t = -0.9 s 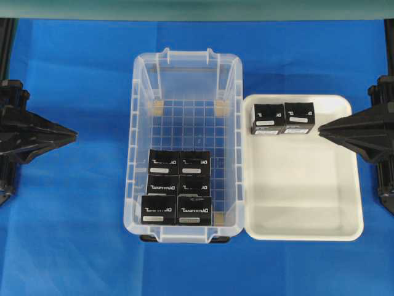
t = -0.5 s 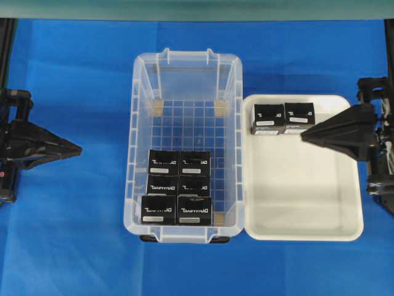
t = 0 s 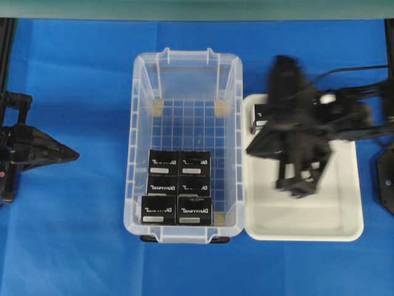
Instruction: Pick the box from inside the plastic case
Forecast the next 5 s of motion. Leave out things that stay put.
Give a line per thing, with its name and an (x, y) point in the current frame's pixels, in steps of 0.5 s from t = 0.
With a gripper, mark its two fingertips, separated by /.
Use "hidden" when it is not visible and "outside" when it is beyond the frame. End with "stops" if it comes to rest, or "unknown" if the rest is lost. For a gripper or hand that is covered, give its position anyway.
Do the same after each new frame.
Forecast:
black Dynamixel box: (195, 210) (195, 210) (195, 210) (195, 210) (195, 210) (194, 211) (193, 200) (193, 196) (193, 190) (202, 178) (249, 150)
robot's right gripper: (249, 157)/(249, 157) (216, 166)/(216, 164) (196, 196)/(194, 155) (194, 212)/(192, 171) (194, 222)/(192, 184) (193, 233)/(191, 194) (193, 214)/(192, 175) (195, 218)/(192, 178) (196, 219)/(192, 179) (195, 204)/(191, 177) (207, 161)/(202, 130)

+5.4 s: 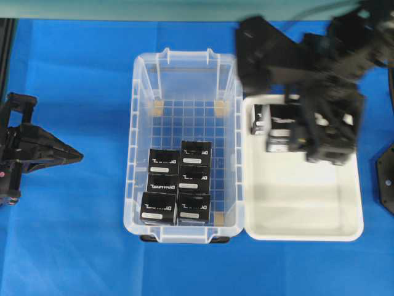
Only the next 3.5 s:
black Dynamixel box: (286, 128) (294, 149) (286, 158) (272, 148) stops
robot's right gripper: (290, 151)/(285, 118) (307, 171)/(306, 143) (288, 175)/(286, 149) (271, 166)/(270, 141) (269, 164)/(268, 140) (269, 165)/(268, 141) (267, 169)/(267, 135) (263, 165)/(264, 127)

